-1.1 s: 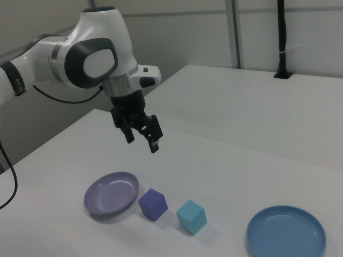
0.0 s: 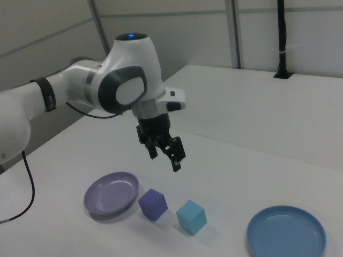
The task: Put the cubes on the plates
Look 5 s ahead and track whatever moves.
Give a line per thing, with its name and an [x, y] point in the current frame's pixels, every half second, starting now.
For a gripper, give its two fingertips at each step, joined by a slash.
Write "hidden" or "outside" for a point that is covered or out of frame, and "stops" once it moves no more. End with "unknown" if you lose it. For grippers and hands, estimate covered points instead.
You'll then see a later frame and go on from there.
light blue cube: [191, 217] [191, 217] [192, 218] [195, 219] [221, 214] [259, 204] [287, 202] [273, 223] [270, 229] stops
gripper: [177, 170]/[156, 159] [189, 200]/[170, 188] [202, 222]/[184, 211] [199, 224]/[186, 217] [228, 208]/[216, 198] [268, 214]/[255, 203] [300, 203]/[284, 196] [279, 224]/[265, 215] [279, 235]/[259, 217] [234, 204]/[214, 188] [163, 200]/[145, 191]

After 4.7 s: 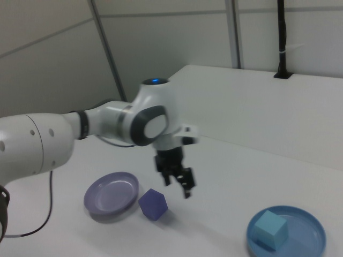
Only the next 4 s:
purple cube: [153, 205] [153, 205] [153, 205] [153, 205] [126, 197] [100, 190] [112, 197] stops
gripper: [191, 198]/[173, 186] [160, 200]/[142, 192] [158, 208]/[140, 200] [156, 209]/[144, 203] [125, 192]/[113, 188] [101, 192]/[90, 190] [110, 191]/[96, 188] [120, 169]/[104, 163] [152, 161]/[131, 153]

